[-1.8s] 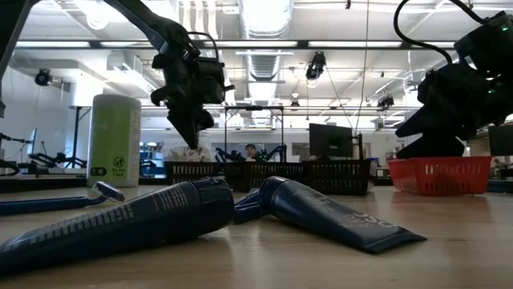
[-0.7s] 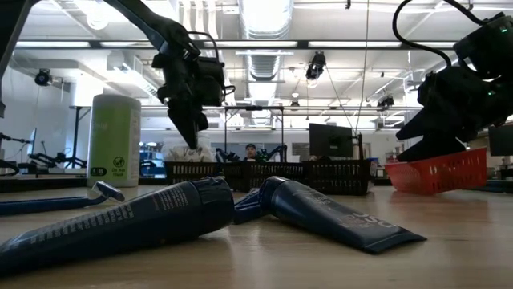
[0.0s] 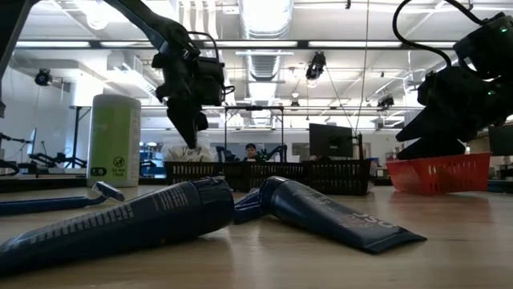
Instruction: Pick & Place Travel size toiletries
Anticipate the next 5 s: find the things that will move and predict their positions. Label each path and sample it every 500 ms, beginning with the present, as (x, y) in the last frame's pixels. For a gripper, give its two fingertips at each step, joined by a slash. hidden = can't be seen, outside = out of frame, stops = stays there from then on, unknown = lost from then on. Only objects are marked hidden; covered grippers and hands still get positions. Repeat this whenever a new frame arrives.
robot's left gripper: (192, 147)/(191, 146) (193, 147)/(193, 146) (194, 146)/(193, 145) (194, 145)/(194, 145) (194, 145)/(193, 145) (192, 145)/(191, 145) (194, 142)/(192, 138) (192, 143)/(188, 136) (193, 118)/(187, 108) (197, 93)/(189, 84) (244, 30)/(235, 21)

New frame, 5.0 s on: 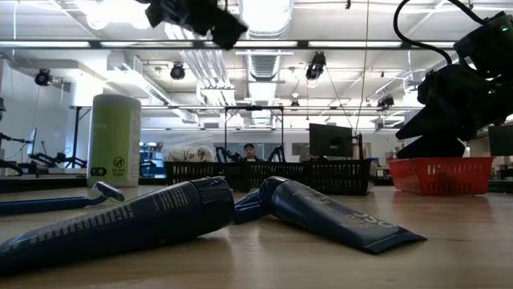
robot's left gripper: (244, 30)/(235, 21) outside (233, 45)/(230, 31) (229, 37)/(220, 15) (232, 22)/outside (224, 58)/(237, 36) (196, 105)/(220, 91) (168, 108)/(198, 100) (169, 112)/(201, 102) (178, 111)/(189, 108) (163, 118)/(198, 108)

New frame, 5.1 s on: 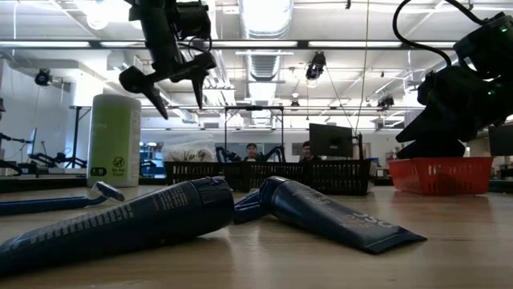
robot's left gripper: (166, 117)/(199, 107) (173, 115)/(182, 112) (170, 116)/(179, 113) (148, 125)/(182, 109) (160, 119)/(189, 103) (155, 121)/(182, 117) (162, 118)/(187, 116) (170, 116)/(195, 111) (131, 115)/(152, 108) (88, 103)/(96, 92) (68, 96)/(76, 78)

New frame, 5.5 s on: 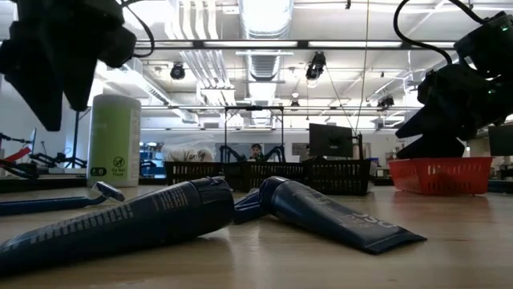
blue disposable razor: (59, 201) (59, 201) (59, 201) (59, 201) (59, 201) (59, 201) (59, 201) (59, 201) (90, 175) (169, 115) (237, 92)
robot's left gripper: (54, 126)/(81, 107) (57, 125)/(86, 104) (78, 128)/(106, 112) (38, 185)/(69, 181) (35, 202)/(76, 214) (49, 201)/(75, 209) (58, 202)/(78, 209) (68, 204)/(78, 206) (85, 187)/(90, 188) (194, 109)/(198, 108) (247, 83)/(251, 81)

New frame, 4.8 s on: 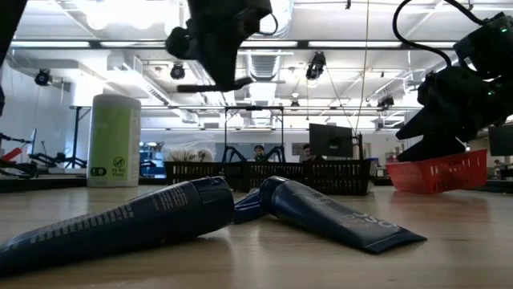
blue disposable razor: (216, 86) (269, 102) (285, 144) hidden hidden hidden hidden hidden hidden hidden hidden
robot's left gripper: (222, 90)/(226, 88) (271, 100)/(275, 99) (289, 138)/(293, 138) (271, 154)/(279, 154) (267, 122)/(279, 119) (265, 78)/(274, 69) (263, 81)/(272, 72) (262, 81)/(271, 73) (258, 85)/(267, 76) (240, 99)/(253, 94) (263, 61)/(272, 49)
robot's right gripper: (396, 138)/(397, 159) (396, 140)/(397, 158) (396, 141)/(397, 157) (396, 142)/(397, 156) (396, 140)/(397, 156) (394, 138)/(396, 157) (376, 60)/(370, 83) (408, 32)/(389, 50) outside/(410, 14) (426, 1)/(405, 21) (428, 0)/(403, 23)

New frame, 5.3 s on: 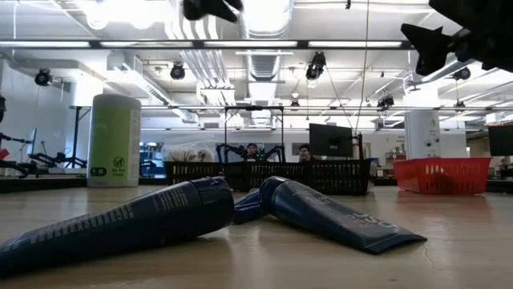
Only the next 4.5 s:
navy toiletry tube: (335, 215) (335, 215) (335, 215) (335, 215) (335, 215) (335, 215) (335, 215) (336, 214) (349, 212) (377, 214)
robot's left gripper: (234, 20)/(239, 9) (151, 22)/(147, 6) (127, 35)/(116, 19) (121, 74)/(105, 60) (124, 66)/(109, 51) (128, 53)/(120, 30) (128, 61)/(122, 38) (118, 94)/(112, 72) stops
robot's right gripper: (429, 2)/(401, 26) (431, 1)/(399, 29) outside/(398, 30) (429, 3)/(399, 30) (402, 17)/(389, 53) (383, 22)/(376, 60) (324, 55)/(348, 93) (299, 99)/(352, 144) (275, 213)/(325, 219) (312, 130)/(330, 143)

